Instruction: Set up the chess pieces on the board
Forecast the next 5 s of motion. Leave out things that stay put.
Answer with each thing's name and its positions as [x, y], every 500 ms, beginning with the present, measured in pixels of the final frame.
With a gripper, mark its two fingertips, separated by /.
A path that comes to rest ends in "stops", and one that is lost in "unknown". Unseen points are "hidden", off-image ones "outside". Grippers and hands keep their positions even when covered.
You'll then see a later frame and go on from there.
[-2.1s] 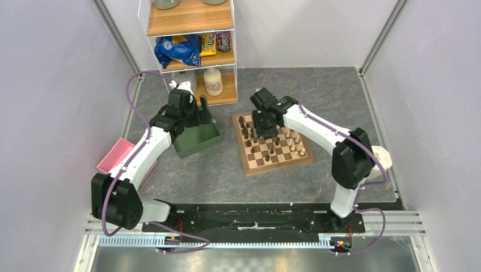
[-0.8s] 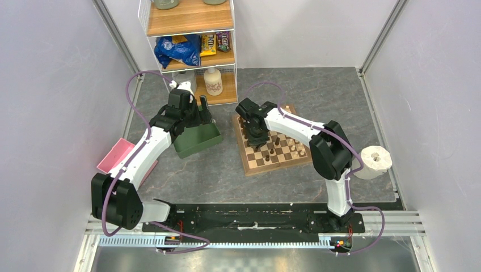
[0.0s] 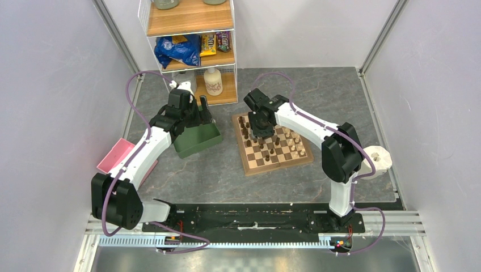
tall dark chess piece: [277, 141] [277, 141] [277, 141] [277, 141] [277, 141] [277, 141] [277, 141] [277, 141] [272, 137] [259, 134] [250, 140]
robot's right gripper: [255, 140]/[262, 139] [244, 140]/[251, 138] [246, 141]/[249, 140] [249, 142]/[249, 142] [250, 147]/[250, 147] [248, 147]/[253, 146] [267, 130]/[275, 130] [275, 138]/[281, 138] [278, 138]/[280, 138] [254, 130]/[255, 130] [250, 137]/[251, 137]

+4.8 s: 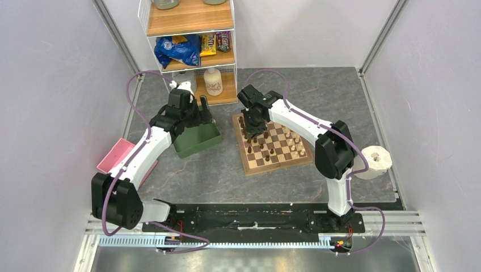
dark chess knight: [266, 135] [266, 135] [266, 135] [266, 135] [266, 135] [266, 135] [266, 135] [266, 135] [265, 135] [257, 142] [253, 154]
robot's right gripper: [250, 137]/[251, 137] [248, 139]/[250, 139] [247, 138]/[249, 138] [247, 139]/[249, 139] [247, 139]/[249, 139] [246, 137]/[254, 136] [264, 128]/[272, 127] [263, 133]/[270, 132] [267, 135]/[268, 134] [255, 145]/[256, 144] [253, 152]/[254, 151]

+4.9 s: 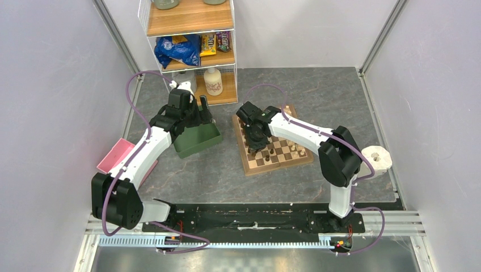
dark chess rook: [268, 158] [268, 158] [268, 158] [268, 158] [268, 158] [268, 158] [264, 159] [258, 161] [253, 163] stops
robot's right gripper: [254, 151]/[255, 151] [252, 153]/[253, 153] [250, 154]/[253, 154] [250, 150]/[259, 148] [261, 154]/[268, 153] [264, 155]/[270, 155] [263, 159]/[264, 159] [254, 160]/[255, 160] [252, 161]/[253, 161] [245, 159]/[255, 156] [255, 122]/[265, 121]

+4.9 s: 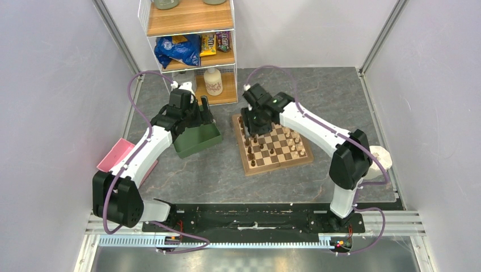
robot's right gripper: [248, 136]/[258, 134] [255, 113]/[264, 113] [256, 114]/[263, 114] [258, 113]/[259, 113] [250, 114]/[251, 114] [246, 115]/[250, 115] [247, 114]/[253, 113] [254, 119]/[259, 119] [256, 122]/[259, 121] [254, 125]/[258, 124] [253, 125]/[256, 125]

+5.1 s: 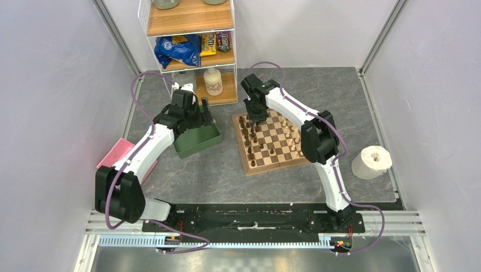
robot's right gripper: [252, 125]/[256, 125] [249, 121]/[253, 120] [246, 121]/[251, 121] [247, 123]/[249, 123] [249, 123]/[251, 122] [248, 122]/[252, 122] [252, 118]/[257, 118] [256, 121]/[260, 121] [257, 124]/[260, 124] [259, 128]/[261, 127] [263, 129]/[264, 129]

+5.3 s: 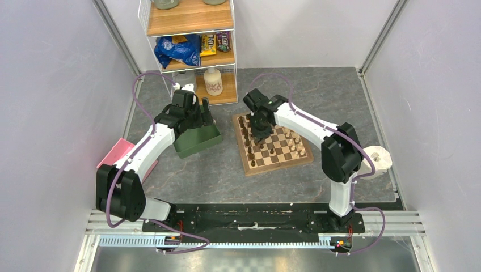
robot's right gripper: [257, 141]/[258, 140] [257, 146]/[257, 146] [256, 147]/[257, 146] [257, 146]/[257, 146] [257, 146]/[257, 146] [256, 146]/[258, 146] [255, 145]/[259, 144] [259, 140]/[264, 140] [262, 145]/[263, 145] [267, 146]/[267, 146] [261, 153]/[261, 153]

